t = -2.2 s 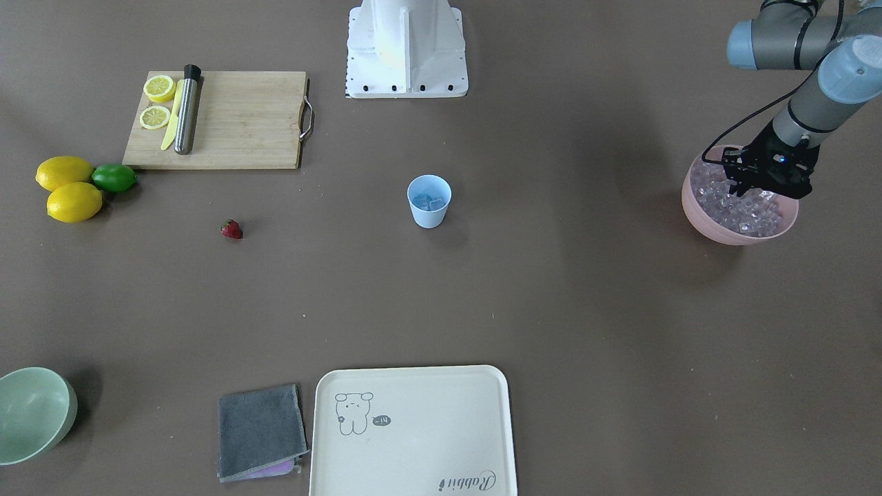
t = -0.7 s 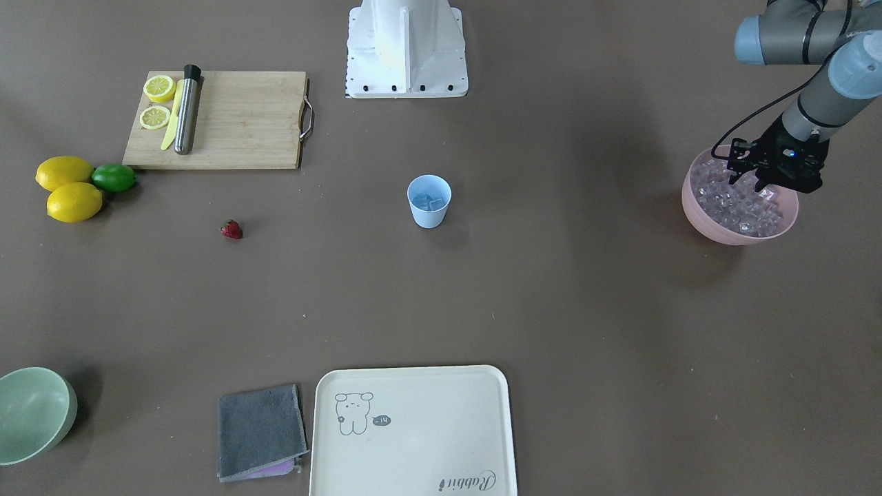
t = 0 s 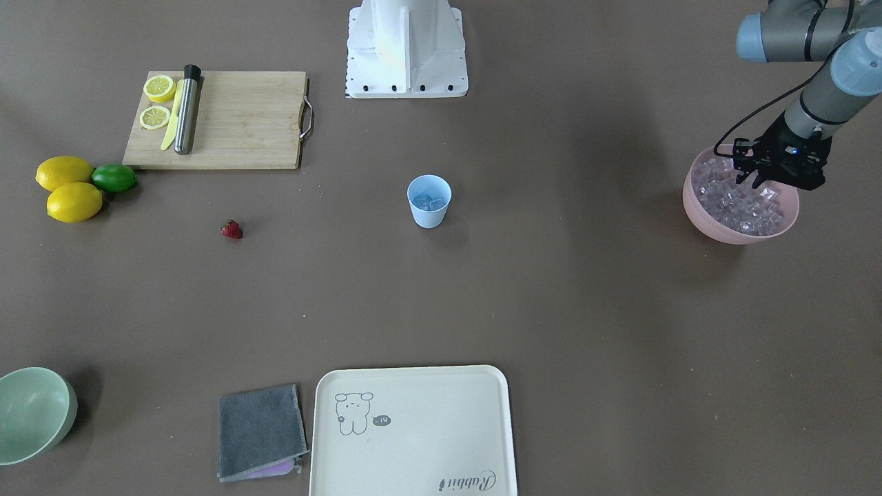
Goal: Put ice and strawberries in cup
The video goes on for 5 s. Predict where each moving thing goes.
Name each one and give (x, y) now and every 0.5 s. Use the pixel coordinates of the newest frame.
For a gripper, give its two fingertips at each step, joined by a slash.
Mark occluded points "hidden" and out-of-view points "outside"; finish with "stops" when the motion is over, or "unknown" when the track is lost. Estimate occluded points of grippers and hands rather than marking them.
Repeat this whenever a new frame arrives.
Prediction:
clear ice cube: (747, 187) (699, 190) (651, 192) (603, 194) (537, 188) (471, 182) (438, 186) (431, 197) stops
robot's left gripper: (754, 185)/(741, 181) (751, 181)/(737, 177) (731, 196)/(717, 192) (613, 200)/(598, 197) (496, 195)/(482, 191) (459, 190)/(446, 186) (436, 184)/(423, 180) (432, 189)/(418, 185) (451, 195)/(410, 184) (504, 208)/(452, 196) (727, 204)/(659, 192)

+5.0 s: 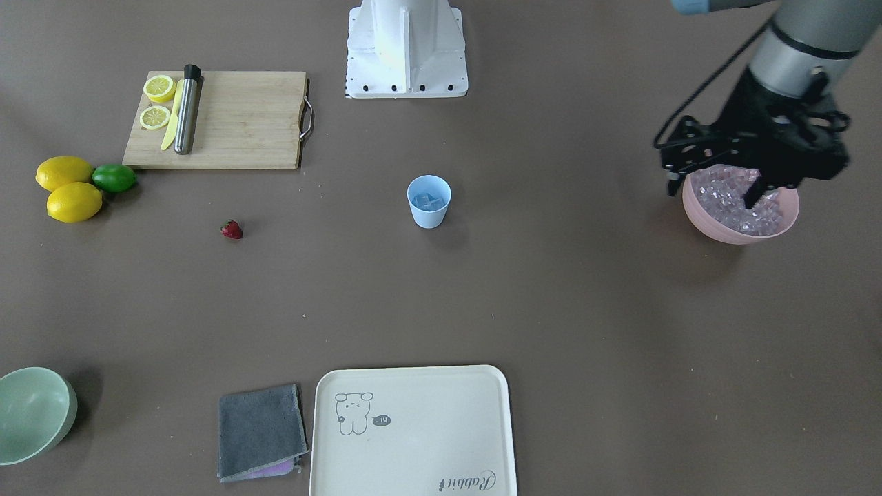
red strawberry: (232, 229) (232, 229) (232, 229) (232, 229) (232, 229) (232, 229) (255, 224) (282, 219) (354, 196) (419, 176) (425, 185)
robot's left gripper: (739, 204)/(670, 192) outside/(834, 176) outside/(862, 170) outside/(867, 169) outside/(867, 170) outside/(861, 171) outside/(859, 172) outside/(860, 179) outside/(860, 188) outside/(860, 196) outside/(859, 198)
robot's right gripper: outside (78, 229)/(19, 233) (228, 223)/(178, 234) (251, 222)/(207, 232) (251, 224)/(210, 232) (244, 228)/(216, 233) (232, 235)/(215, 238) (290, 221)/(272, 224) (400, 179)/(382, 182) (434, 173)/(417, 175) (439, 188)/(421, 189)

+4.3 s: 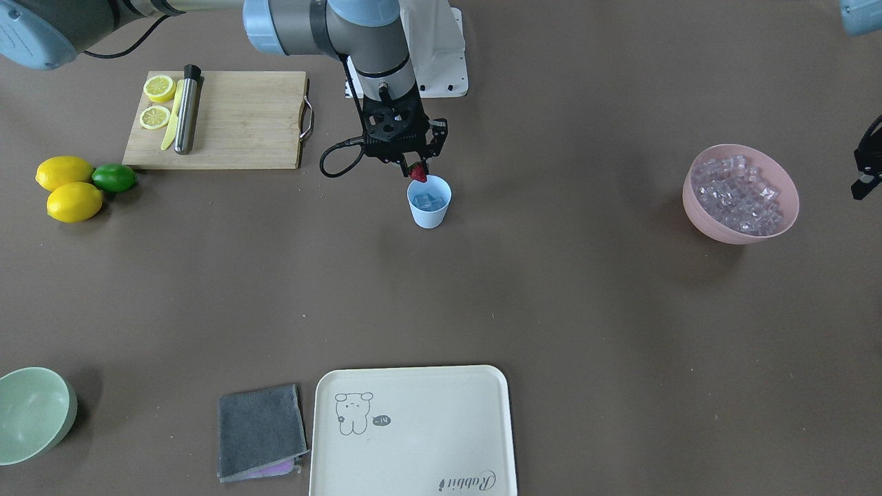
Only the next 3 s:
red strawberry: (418, 174) (424, 182) (430, 190) (436, 198) stops
robot's left gripper: outside/(860, 194) outside/(859, 198) outside/(859, 198) outside/(855, 210) outside outside outside
robot's right gripper: (427, 172)/(410, 175) (440, 185)/(421, 187) (450, 182)/(411, 186) (383, 196)/(329, 202) (191, 219)/(129, 225) outside outside

